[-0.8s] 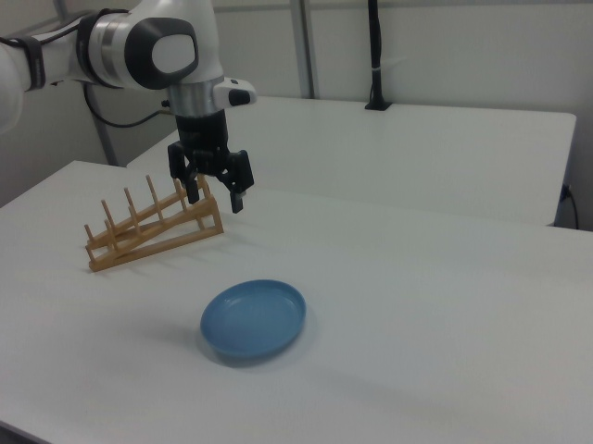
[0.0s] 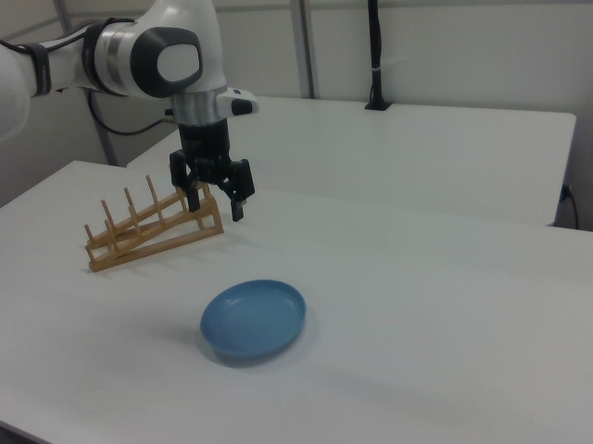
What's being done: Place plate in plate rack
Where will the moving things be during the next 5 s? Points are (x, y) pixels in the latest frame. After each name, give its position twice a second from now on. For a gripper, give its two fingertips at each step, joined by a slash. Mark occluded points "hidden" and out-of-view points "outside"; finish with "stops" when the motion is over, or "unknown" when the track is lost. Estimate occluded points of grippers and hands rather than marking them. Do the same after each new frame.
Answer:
blue plate: (253, 319) (253, 319) (253, 319) (253, 319) (253, 319) (250, 318) (246, 312) (249, 296) (251, 275) (241, 199) (231, 129)
gripper: (238, 219)/(198, 211) (254, 244)/(215, 228) (289, 296)/(251, 277) (312, 314)/(275, 296) (308, 321)/(281, 310) (306, 326)/(281, 316) (297, 325)/(289, 322) (294, 325)/(291, 324) (302, 282)/(300, 281) (284, 166)/(282, 167) (251, 114)/(249, 115)

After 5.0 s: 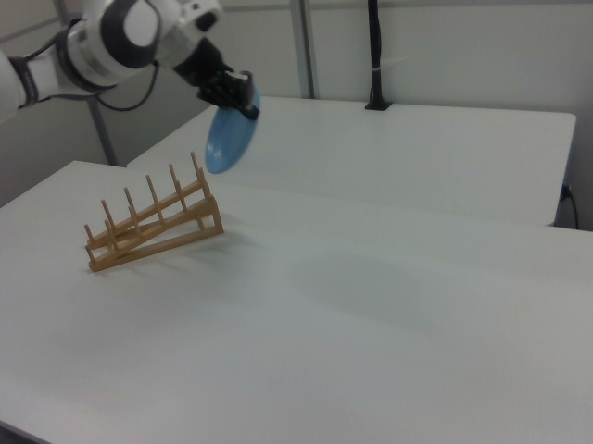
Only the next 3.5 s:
blue plate: (233, 129) (209, 132) (186, 135) (164, 139) (163, 157) (162, 171) (161, 179) (161, 179)
gripper: (256, 116)/(254, 116) (208, 109)/(206, 109) (182, 103)/(181, 103) (177, 122)/(176, 123) (176, 134)/(175, 135) (169, 149)/(168, 151) (170, 143)/(154, 153) (138, 178)/(114, 168)

